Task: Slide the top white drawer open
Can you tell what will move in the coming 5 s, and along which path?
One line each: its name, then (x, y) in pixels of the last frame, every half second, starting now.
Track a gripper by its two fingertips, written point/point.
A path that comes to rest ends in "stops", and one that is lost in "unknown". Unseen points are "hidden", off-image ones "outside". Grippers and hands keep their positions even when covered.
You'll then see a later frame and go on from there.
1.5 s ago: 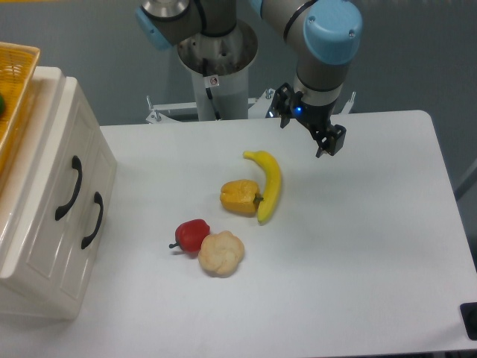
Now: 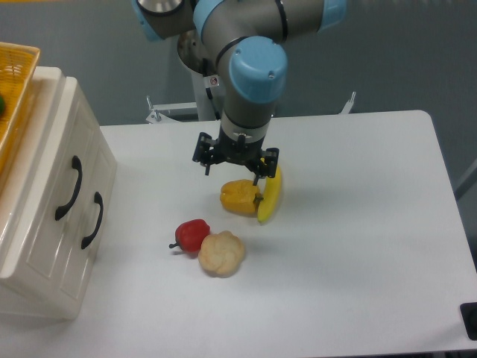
gripper: (252, 182)/(209, 172) (221, 187)/(176, 183) (177, 196)/(131, 187) (150, 198)/(104, 190) (136, 195)/(89, 187) (125, 194)/(78, 185) (119, 195)/(73, 186) stops

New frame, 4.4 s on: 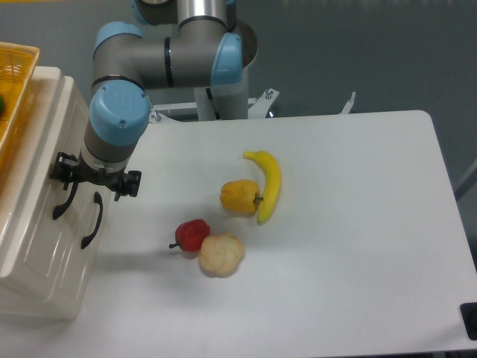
top white drawer: (34, 186) (34, 186) (37, 186) (41, 187) (48, 188) (54, 189) (63, 190) (69, 191) (75, 192) (81, 192) (84, 192)
gripper: (115, 196)/(69, 186) (117, 196)/(71, 186) (124, 197)/(78, 188) (128, 198)/(83, 189) (140, 200)/(95, 192) (150, 202)/(105, 195) (169, 203)/(124, 198) (179, 204)/(133, 200) (186, 205)/(141, 201) (197, 205)/(151, 200) (202, 205)/(156, 199)

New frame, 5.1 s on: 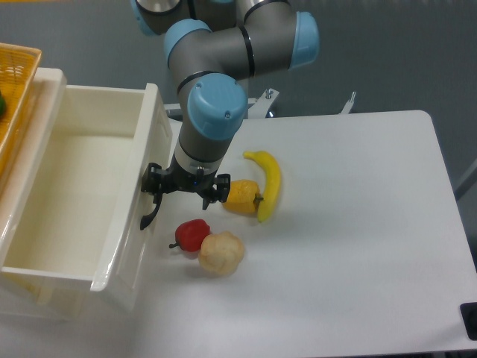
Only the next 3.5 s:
gripper: (202, 205)/(157, 199) (205, 205)/(160, 199) (205, 205)/(160, 199) (204, 205)/(159, 199) (207, 204)/(162, 198) (242, 202)/(197, 192) (273, 206)/(230, 192) unknown

